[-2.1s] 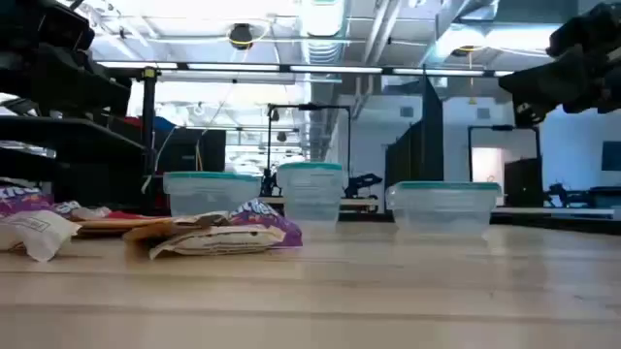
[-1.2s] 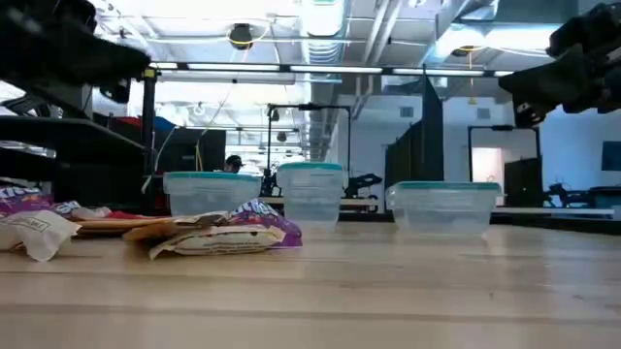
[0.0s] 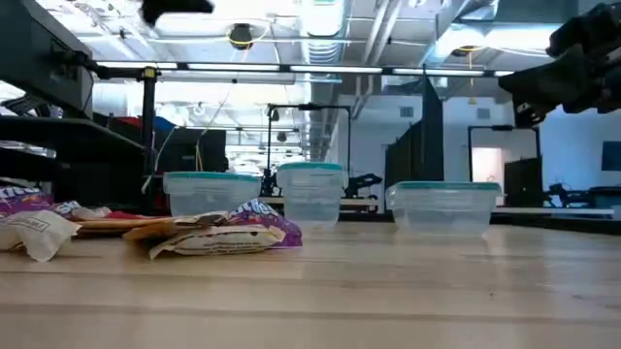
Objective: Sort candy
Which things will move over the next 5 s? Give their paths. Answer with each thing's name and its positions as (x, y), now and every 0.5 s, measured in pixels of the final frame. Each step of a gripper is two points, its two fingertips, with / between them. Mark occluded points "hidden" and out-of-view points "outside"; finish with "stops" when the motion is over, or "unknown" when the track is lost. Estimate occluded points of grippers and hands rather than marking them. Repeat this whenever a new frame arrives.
clear rectangular plastic container: (443, 209) (443, 209) (443, 209) (443, 209) (441, 209) (446, 211) (444, 211) (431, 211) (389, 211) (378, 210) (380, 210)
clear lid with teal rim: (444, 186) (444, 186) (444, 186) (444, 186) (441, 186) (447, 178) (445, 174) (433, 175) (389, 175) (378, 174) (380, 174)
left gripper: (213, 6)/(211, 11) (287, 95)/(283, 98) (303, 140)/(299, 141) (307, 159)/(302, 160) (320, 134)/(315, 136) (348, 117)/(342, 121) (363, 135)/(356, 139) (365, 170)/(357, 172) (372, 138)/(364, 144) (406, 147)/(399, 152) (419, 157)/(413, 161)
right gripper: (499, 80)/(501, 86) (498, 80)/(500, 86) (489, 81)/(491, 87) (469, 92)/(471, 98) (447, 153)/(451, 158) (443, 163)/(448, 168) (457, 152)/(461, 158) (479, 159)/(484, 164) outside (513, 192)/(519, 204) (480, 218)/(484, 231)

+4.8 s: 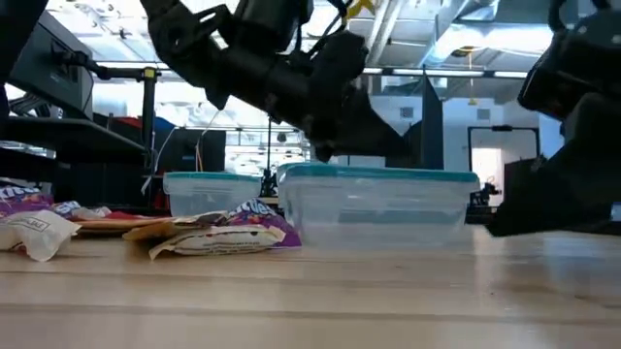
clear rectangular plastic container: (378, 210) (381, 210) (371, 206) (358, 200) (356, 205) (350, 207) (351, 207) (377, 208) (400, 210) stops
clear lid with teal rim: (378, 174) (382, 173) (372, 167) (360, 159) (357, 165) (351, 166) (353, 166) (379, 166) (401, 169) stops
purple and white candy packet: (227, 232) (227, 232) (225, 232) (221, 232) (216, 232) (206, 232) (199, 232) stops
brown candy packet: (180, 229) (180, 229) (173, 229) (161, 229) (154, 229) (133, 226) (118, 224) stops
brown and orange candy packet: (170, 241) (170, 241) (161, 241) (130, 243) (111, 243) (103, 244) (97, 244) stops
left gripper: (415, 152)/(409, 157) (425, 163)/(418, 166) (429, 164)/(422, 166) (431, 159)/(424, 161) (433, 159)/(426, 162) (383, 129)/(377, 131) (292, 128)/(287, 130) (275, 178)/(267, 182) (305, 169)/(297, 175) (350, 169)/(342, 174) (394, 169)/(386, 173)
right gripper: (486, 226)/(493, 236) (471, 205)/(470, 225) (451, 186)/(446, 211) (440, 171)/(430, 200) (443, 142)/(424, 182) (443, 122)/(438, 145) (404, 100)/(401, 125) (383, 155)/(390, 164) (385, 167)/(394, 175) (401, 175)/(406, 190) (417, 183)/(418, 205)

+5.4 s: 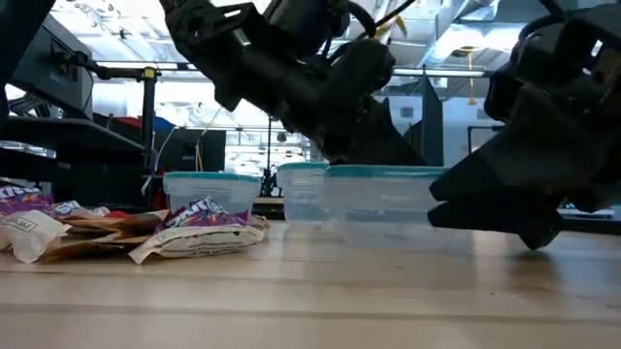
clear rectangular plastic container: (400, 208) (400, 208) (392, 199) (395, 195) (416, 202) (441, 211) (456, 206) (469, 204) (474, 211) (476, 211) (470, 211)
clear lid with teal rim: (401, 173) (401, 173) (393, 164) (391, 160) (415, 166) (444, 173) (462, 167) (475, 163) (475, 169) (478, 169) (472, 169)
left gripper: (430, 169)/(422, 172) (433, 169)/(426, 172) (438, 157)/(430, 161) (444, 147)/(436, 152) (452, 146)/(444, 153) (460, 146)/(451, 156) (412, 159)/(404, 166) (373, 162)/(365, 167) (384, 128)/(376, 135) (446, 103)/(439, 113) (466, 130)/(459, 140)
right gripper: (430, 189)/(428, 217) (428, 207)/(430, 229) (412, 190)/(418, 210) (409, 177)/(417, 195) (421, 107)/(427, 120) (436, 19)/(440, 27) (467, 95)/(475, 102) (483, 148)/(492, 155) (442, 120)/(447, 129) outside (533, 211)/(524, 239)

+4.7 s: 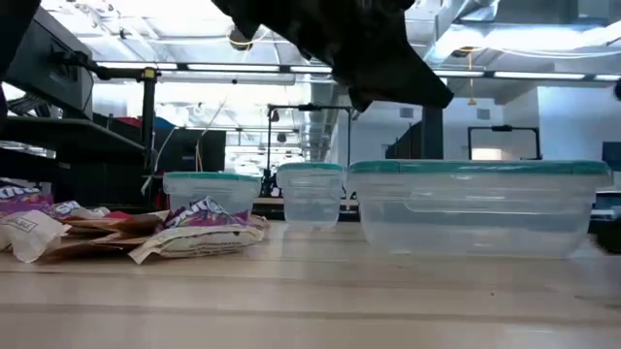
clear rectangular plastic container: (476, 211) (466, 210) (446, 210) (425, 210) (404, 210) (382, 209) (395, 210) (407, 210) (417, 210) stops
clear lid with teal rim: (478, 169) (468, 170) (447, 168) (426, 168) (405, 168) (384, 169) (397, 169) (409, 169) (419, 169) stops
left gripper: (453, 97)/(445, 109) (475, 151)/(468, 161) (484, 162)/(475, 167) (469, 140)/(461, 145) (454, 119)/(446, 124) (440, 97)/(432, 103) (426, 84)/(418, 92) (413, 71)/(404, 81) (403, 70)/(394, 80) (410, 114)/(402, 123) (417, 159)/(409, 165)
right gripper: outside (533, 211)/(524, 239) (529, 197)/(516, 218) (518, 132)/(511, 150) (507, 67)/(506, 81) (497, 2)/(501, 13) (515, 15)/(526, 31) (534, 28)/(551, 49) (543, 49)/(564, 75) (520, 105)/(528, 133) (496, 161)/(491, 190)

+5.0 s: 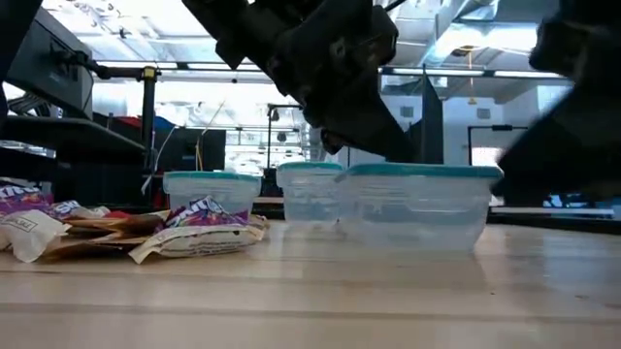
clear rectangular plastic container: (417, 210) (414, 210) (409, 209) (404, 209) (399, 210) (398, 210) (396, 211) stops
clear lid with teal rim: (421, 172) (416, 170) (411, 168) (406, 166) (401, 163) (395, 154) (390, 145) (425, 109) (468, 106) (480, 181) (468, 226)
left gripper: (417, 159)/(409, 165) (438, 162)/(429, 167) (443, 161)/(425, 165) (437, 158)/(404, 160) (421, 146)/(381, 147) (369, 100)/(345, 104) (317, 54)/(309, 61) outside outside outside outside
right gripper: (496, 161)/(491, 190) (464, 187)/(467, 218) (461, 158)/(467, 184) (478, 90)/(483, 108) (482, 42)/(487, 52) (438, 66)/(442, 76) (394, 91)/(397, 100) (414, 44)/(419, 50) (435, 50)/(441, 55) (445, 145)/(451, 149) (451, 162)/(459, 164)

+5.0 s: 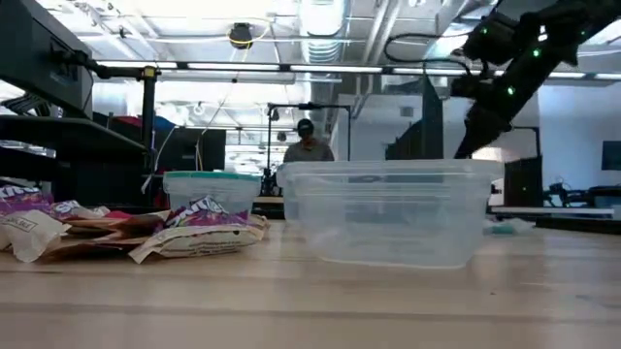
clear rectangular plastic container: (392, 214) (392, 214) (392, 214) (445, 202) (459, 187) (466, 195) (471, 205) stops
purple and white candy packet: (199, 232) (199, 232) (199, 232) (199, 232) (199, 232) (199, 232) (199, 232) (199, 232) (238, 234) (267, 236) (270, 236)
brown candy packet: (118, 224) (118, 224) (118, 224) (118, 224) (118, 224) (118, 224) (118, 224) (118, 224) (147, 230) (175, 228) (180, 224)
brown and orange candy packet: (97, 244) (97, 244) (97, 244) (97, 244) (97, 244) (97, 244) (97, 244) (97, 244) (126, 249) (164, 251) (177, 251)
left gripper: outside outside outside outside (213, 12)/(205, 15) (213, 13)/(205, 16) (192, 55)/(182, 59) (168, 161)/(118, 162) (173, 220)/(112, 227) (180, 223)/(147, 230) (180, 220)/(158, 224)
right gripper: (451, 162)/(459, 164) (427, 116)/(438, 119) (396, 170)/(417, 172) (404, 172)/(417, 174) (437, 170)/(444, 171) (451, 161)/(456, 162) (413, 114)/(421, 117) (401, 63)/(408, 69) (402, 64)/(404, 79) (398, 74)/(397, 95) (398, 72)/(396, 93)

